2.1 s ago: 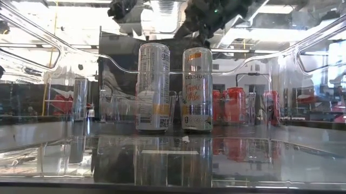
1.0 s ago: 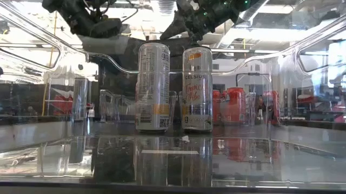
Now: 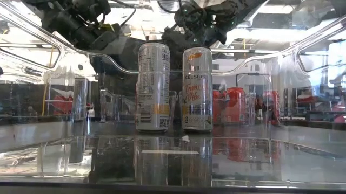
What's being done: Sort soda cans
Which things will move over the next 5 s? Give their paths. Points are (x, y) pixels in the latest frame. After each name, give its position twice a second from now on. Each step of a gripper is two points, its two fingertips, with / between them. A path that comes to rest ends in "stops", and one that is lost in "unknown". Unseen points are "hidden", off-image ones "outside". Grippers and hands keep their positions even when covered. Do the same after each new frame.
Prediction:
orange Fanta can: (148, 105) (147, 105) (147, 105) (146, 103) (180, 59) (209, 99) (212, 105) (212, 105) (212, 104) (210, 105) (209, 106)
robot's right gripper: (153, 73)/(159, 83) (148, 78)/(154, 88) (144, 85)/(151, 93) (150, 80)/(155, 88) (179, 46)/(184, 54) (202, 80)/(209, 84) (208, 90)/(215, 93) (207, 90)/(217, 94) (209, 93)/(220, 97) (210, 94)/(222, 99) (204, 75)/(215, 81)

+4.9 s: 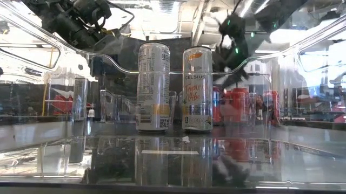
orange Fanta can: (209, 106) (209, 106) (209, 106) (210, 106) (213, 106) (216, 106) stops
robot's left gripper: (126, 84)/(129, 81) (125, 85)/(127, 83) (124, 86)/(128, 82) (124, 86)/(128, 82) (124, 86)/(127, 82) (124, 86)/(127, 82) (129, 69)/(134, 62) (95, 57)/(106, 55) (76, 72)/(95, 72) (77, 74)/(97, 77) (74, 76)/(95, 80)
robot's right gripper: (208, 85)/(220, 90) (177, 58)/(186, 68) (170, 85)/(177, 89) (189, 95)/(191, 96) (202, 99)/(202, 99) (213, 100)/(213, 100) (205, 83)/(208, 84) (203, 56)/(207, 58) (200, 54)/(208, 58) (203, 56)/(211, 60) (206, 58)/(214, 62)

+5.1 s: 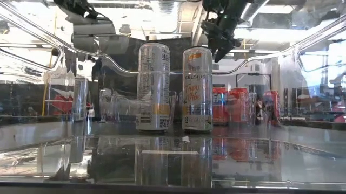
slim white can: (80, 100) (83, 93) (86, 86) (97, 75) (118, 68) (129, 82) (128, 94) (127, 97) (126, 100) stops
robot's left gripper: (74, 76)/(95, 81) (70, 85)/(91, 92) (75, 87)/(89, 90) (93, 58)/(105, 60) (113, 49)/(124, 50) (128, 73)/(138, 75) (125, 86)/(135, 89) (122, 90)/(134, 93) (119, 80)/(132, 83) (103, 54)/(115, 48) (144, 22)/(141, 4)
robot's right gripper: (208, 59)/(215, 62) (211, 62)/(219, 65) (212, 62)/(220, 65) (214, 63)/(221, 66) (215, 62)/(223, 65) (224, 55)/(232, 59) (240, 59)/(250, 63) (246, 61)/(256, 66) (244, 60)/(254, 65) (232, 53)/(241, 59) (225, 47)/(232, 55)

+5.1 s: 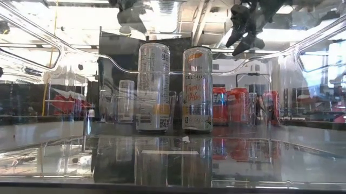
white Celsius can with yellow band: (154, 88) (154, 88) (153, 88) (154, 88) (144, 78) (137, 67) (128, 56) (123, 63) (119, 74) (119, 94) (118, 98)
robot's left gripper: (146, 31)/(143, 13) (153, 56)/(150, 38) (159, 63)/(155, 51) (158, 65)/(157, 55) (150, 57)/(153, 50) (140, 53)/(145, 47) (130, 41)/(137, 37) (120, 46)/(128, 44) (121, 58)/(130, 57) (121, 78)/(132, 78) (119, 84)/(132, 84)
robot's right gripper: (226, 46)/(232, 55) (233, 48)/(237, 57) (233, 48)/(237, 56) (234, 49)/(238, 57) (234, 49)/(238, 57) (234, 46)/(238, 55) (233, 45)/(238, 55) stops

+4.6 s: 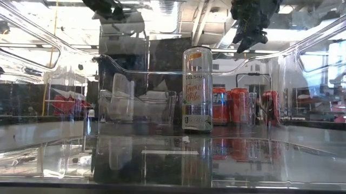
robot's left gripper: (119, 80)/(131, 80) (119, 85)/(133, 85) (120, 76)/(135, 76) (120, 50)/(133, 49) (129, 33)/(137, 28) (138, 30)/(143, 23) (137, 30)/(141, 25) (134, 33)/(139, 28) stops
robot's right gripper: (233, 43)/(238, 53) (233, 43)/(238, 53) (231, 37)/(234, 48) (199, 27)/(197, 37) (196, 28)/(191, 47) (204, 32)/(196, 53) (197, 46)/(190, 65) (194, 45)/(189, 62) (208, 34)/(193, 57) (203, 43)/(190, 60) (204, 52)/(189, 66)

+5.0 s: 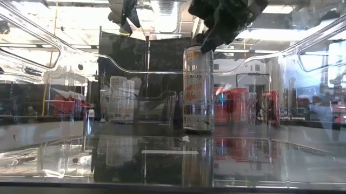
white Celsius Tropical Vibe can: (198, 89) (199, 89) (187, 71) (165, 46) (150, 63) (150, 91) (147, 95) (149, 100) stops
robot's left gripper: (133, 33)/(140, 28) (132, 34)/(140, 27) (122, 35)/(132, 29) (107, 19)/(118, 11) (96, 19)/(109, 12) (90, 20)/(104, 15) (90, 27)/(104, 23) (92, 27)/(106, 22) (92, 26)/(107, 20) (92, 26)/(107, 20) (95, 22)/(103, 18)
robot's right gripper: (204, 52)/(189, 66) (203, 59)/(191, 70) (190, 44)/(182, 53) (167, 21)/(165, 28) (149, 47)/(152, 51) (147, 77)/(151, 81) (143, 77)/(147, 80) (145, 85)/(150, 89) (142, 84)/(149, 89) (157, 77)/(163, 82) (159, 93)/(162, 95)

